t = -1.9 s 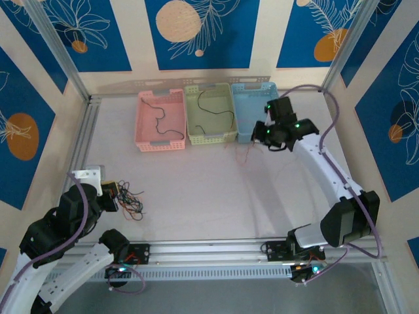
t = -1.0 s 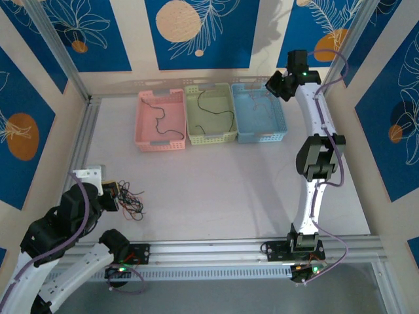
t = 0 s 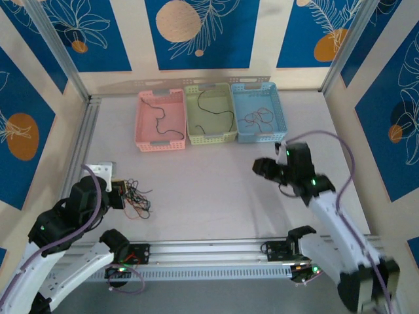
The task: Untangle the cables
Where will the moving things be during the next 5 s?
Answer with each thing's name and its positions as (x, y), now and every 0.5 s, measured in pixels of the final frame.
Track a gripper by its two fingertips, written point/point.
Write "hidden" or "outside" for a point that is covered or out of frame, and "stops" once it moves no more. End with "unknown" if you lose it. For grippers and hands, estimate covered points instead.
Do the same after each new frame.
thin orange-red cable: (133, 207) (163, 200) (202, 193) (202, 195) (202, 196) (202, 196) (202, 196) (212, 193) (220, 189) stops
short black cable: (141, 201) (174, 193) (213, 180) (211, 181) (210, 180) (206, 178) (206, 179) (221, 175) (232, 170) (229, 171) (225, 172)
dark green cable: (137, 198) (171, 190) (208, 178) (206, 179) (205, 178) (203, 177) (203, 177) (213, 175) (225, 170) (222, 170) (216, 171)
long black cable: (134, 194) (169, 187) (206, 176) (203, 177) (202, 176) (201, 175) (201, 176) (209, 173) (222, 168) (219, 169) (213, 170)
robot's left gripper: (122, 181)/(123, 181) (167, 169)/(168, 169) (199, 175)/(200, 175) (188, 193)/(189, 193) (190, 191)/(190, 191) (190, 190)/(190, 191) (190, 190)/(191, 190) (183, 183)/(184, 183) (127, 164)/(127, 164) (142, 173)/(142, 173) (184, 183)/(195, 184)
robot's right gripper: (254, 164)/(262, 167) (245, 185)/(250, 184) (239, 190)/(244, 190) (229, 191)/(235, 190) (214, 194)/(220, 192) (210, 192)/(215, 190) (213, 192)/(214, 192) (229, 185)/(229, 185) (242, 178)/(243, 178) (243, 179)/(243, 179) (236, 182)/(236, 182)

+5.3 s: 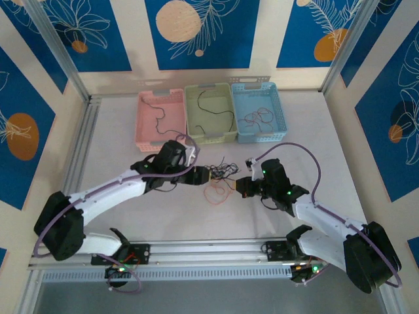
thin orange-red cable: (218, 191) (218, 191) (218, 191) (218, 191) (219, 190) (220, 188) (218, 183) (218, 174) (219, 165) (212, 170) (204, 179)
short black cable: (224, 173) (224, 173) (224, 173) (223, 172) (222, 170) (219, 169) (215, 169) (217, 171) (220, 174) (212, 176) (200, 179)
dark green cable: (216, 171) (216, 171) (216, 171) (215, 171) (215, 169) (211, 166) (202, 167) (206, 168) (209, 169) (201, 174) (191, 179)
long black cable: (213, 171) (213, 171) (214, 171) (214, 169) (214, 166) (206, 164) (193, 164) (198, 165) (203, 165) (197, 170) (189, 176)
robot's left gripper: (198, 175)/(209, 176) (218, 164)/(228, 170) (217, 170)/(223, 173) (216, 169)/(218, 170) (201, 157)/(202, 157) (145, 142)/(146, 142) (123, 146)/(123, 146) (92, 152)/(92, 152) (151, 168)/(154, 168) (186, 176)/(199, 183) (186, 171)/(201, 181)
robot's right gripper: (235, 183)/(235, 183) (234, 184)/(235, 184) (235, 184)/(235, 183) (235, 184)/(235, 183) (236, 183)/(236, 183) (235, 181)/(235, 181) (231, 171)/(232, 171) (249, 176)/(249, 176) (241, 180)/(241, 180) (223, 180)/(223, 180) (214, 180)/(215, 180)

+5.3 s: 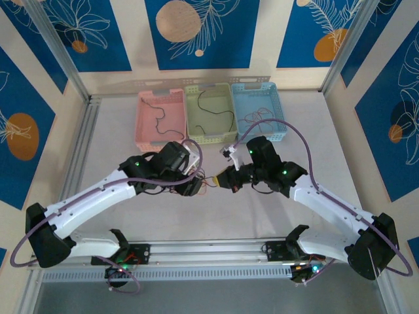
thin orange-red cable: (200, 184) (202, 184) (203, 182) (204, 179) (205, 178) (206, 179) (206, 180) (206, 180) (206, 180) (205, 179) (205, 173)
short black cable: (194, 181) (198, 179) (199, 175) (199, 173) (198, 173) (197, 174) (196, 176) (196, 176) stops
dark green cable: (185, 183) (190, 184) (193, 180) (194, 177) (194, 174) (193, 175) (192, 176) stops
long black cable: (183, 179) (191, 180) (196, 173) (198, 168) (196, 166) (194, 166) (194, 168) (193, 168) stops
robot's left gripper: (186, 176)/(198, 185) (199, 179)/(200, 180) (203, 167)/(204, 167) (200, 163)/(201, 163) (198, 160)/(199, 160) (195, 161)/(196, 162) (194, 163)/(195, 164) stops
robot's right gripper: (214, 180)/(214, 180) (215, 172)/(215, 172) (212, 153)/(216, 151) (219, 153)/(223, 149) (206, 168)/(209, 163) (205, 168)/(206, 166) (201, 172)/(201, 169) (201, 174)/(202, 170) (202, 174)/(202, 171) (201, 173)/(201, 173) (209, 159)/(209, 159)

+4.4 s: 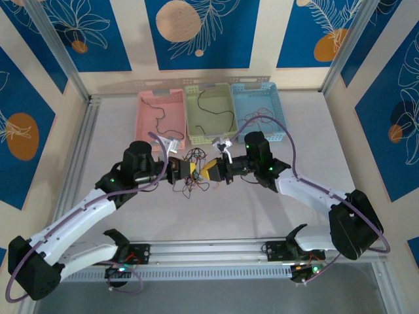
thin orange-red cable: (206, 180) (205, 174) (207, 167) (217, 165) (222, 165) (244, 171) (266, 158) (268, 124) (266, 89) (260, 71) (254, 118)
short black cable: (196, 176) (193, 176) (191, 176) (185, 175) (153, 170) (115, 173) (127, 173) (144, 177) (157, 183) stops
dark green cable: (192, 177) (190, 177) (188, 176) (182, 176) (151, 174) (112, 188) (120, 190) (137, 192) (153, 194) stops
long black cable: (192, 168) (191, 168) (188, 168) (182, 168) (152, 163) (116, 166) (128, 166) (145, 171) (158, 179) stops
robot's left gripper: (193, 164)/(194, 165) (193, 165)/(194, 165) (188, 165)/(189, 165) (183, 165)/(184, 165) (155, 165)/(156, 165) (108, 165)/(109, 165) (119, 167)/(120, 167) (154, 165)/(155, 166) (155, 177)/(156, 177) stops
robot's right gripper: (201, 173)/(201, 172) (204, 166)/(204, 166) (221, 152)/(221, 151) (249, 144)/(249, 144) (282, 147)/(282, 148) (298, 155)/(298, 155) (294, 156)/(294, 157) (285, 130)/(286, 131) (289, 60)/(289, 60) (273, 44)/(274, 45) (263, 99)/(268, 101)

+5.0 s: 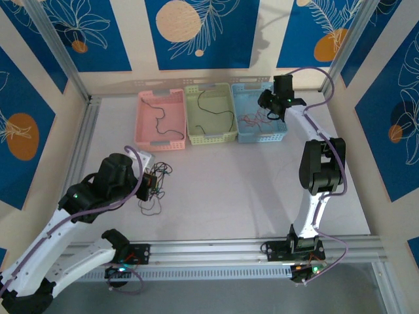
short black cable: (156, 183) (171, 184) (186, 186) (198, 187) (200, 185) (206, 182) (218, 179) (232, 179) (247, 181) (243, 186) (226, 192)
dark green cable: (153, 194) (162, 194) (172, 195) (180, 195) (181, 194) (185, 190) (193, 182) (201, 177) (207, 174) (206, 176) (198, 183)
long black cable: (158, 179) (170, 179) (182, 180) (192, 180) (194, 179) (193, 177) (188, 175) (182, 177) (175, 180) (170, 182) (168, 184)
robot's left gripper: (155, 177)/(156, 177) (156, 177)/(156, 178) (185, 173)/(185, 173) (192, 175)/(193, 175) (195, 176)/(196, 176) (195, 175)/(196, 175) (190, 174)/(191, 174) (183, 176)/(183, 176) (171, 177)/(172, 177) stops
robot's right gripper: (263, 99)/(268, 102) (260, 109)/(268, 113) (233, 166)/(238, 163) (211, 189)/(214, 183) (201, 183)/(204, 178) (200, 177)/(200, 177) (225, 164)/(225, 164) (270, 156)/(270, 156) (272, 163)/(272, 163) (258, 162)/(268, 164) (249, 165)/(260, 167)

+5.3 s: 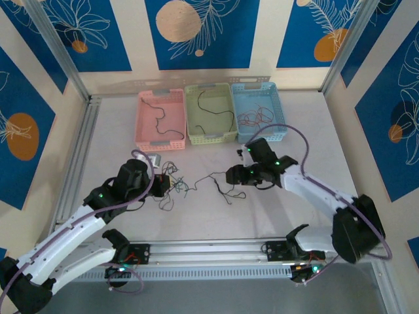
short black cable: (228, 192) (228, 192) (228, 192) (228, 192) (232, 189) (247, 178) (263, 166) (271, 153) (249, 136) (228, 121) (215, 112)
dark green cable: (198, 183) (196, 183) (196, 184) (192, 188) (182, 191) (160, 193) (137, 195) (122, 198) (129, 202) stops
long black cable: (168, 184) (167, 184) (166, 184) (165, 185) (157, 185) (134, 184) (111, 182) (96, 181) (106, 181) (114, 180) (119, 179)
robot's left gripper: (169, 179)/(170, 179) (168, 179)/(168, 179) (167, 180)/(168, 180) (166, 181)/(167, 181) (158, 182)/(159, 182) (123, 172)/(124, 172) (94, 171)/(95, 170) (91, 175)/(92, 175) (107, 175)/(108, 175) (113, 174)/(115, 174) (116, 174)/(117, 174)
robot's right gripper: (228, 178)/(238, 179) (217, 196)/(226, 195) (220, 199)/(229, 198) (222, 201)/(226, 200) (223, 197)/(223, 197) (240, 172)/(241, 172) (245, 172)/(245, 172) (279, 162)/(279, 162) (237, 131)/(237, 131) (212, 110)/(212, 110) (202, 112)/(210, 113)

